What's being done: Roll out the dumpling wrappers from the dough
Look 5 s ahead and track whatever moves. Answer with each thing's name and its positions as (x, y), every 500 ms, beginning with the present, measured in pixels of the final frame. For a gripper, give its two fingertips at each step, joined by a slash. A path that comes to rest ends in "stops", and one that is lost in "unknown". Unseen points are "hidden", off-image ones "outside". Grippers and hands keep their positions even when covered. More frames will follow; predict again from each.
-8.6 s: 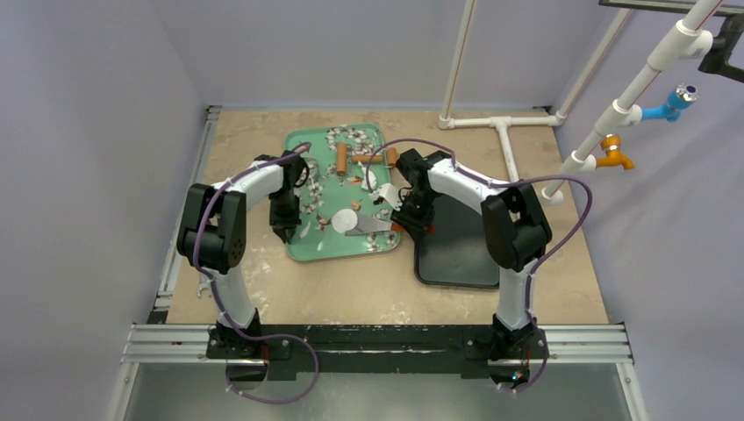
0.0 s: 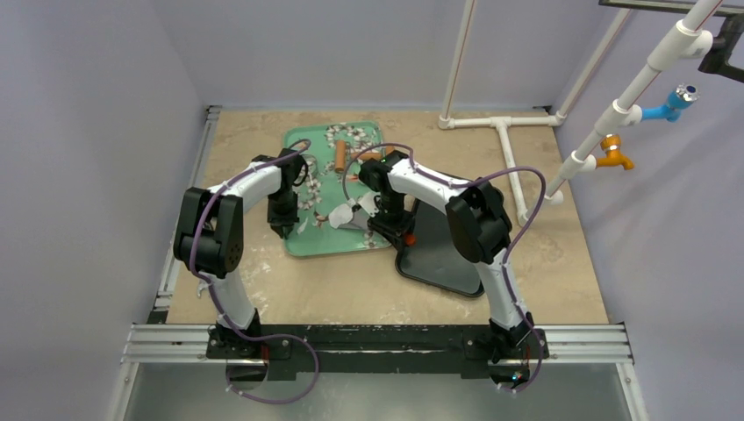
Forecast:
metal scraper with orange handle: (372, 226) (370, 225) (369, 225) (367, 225) (366, 224) (364, 224) (363, 224) (361, 224) stops
flat white dough wrapper: (341, 216) (340, 215) (339, 214) (338, 212) (337, 211) (336, 210) (335, 208) (334, 207) stops
right gripper: (395, 244)/(402, 233) (393, 245)/(400, 233) (391, 245)/(399, 233) (389, 245)/(397, 234) (387, 245)/(395, 234) (385, 246)/(394, 234) (383, 246)/(392, 235) (381, 246)/(390, 235) (379, 247)/(388, 235) stops

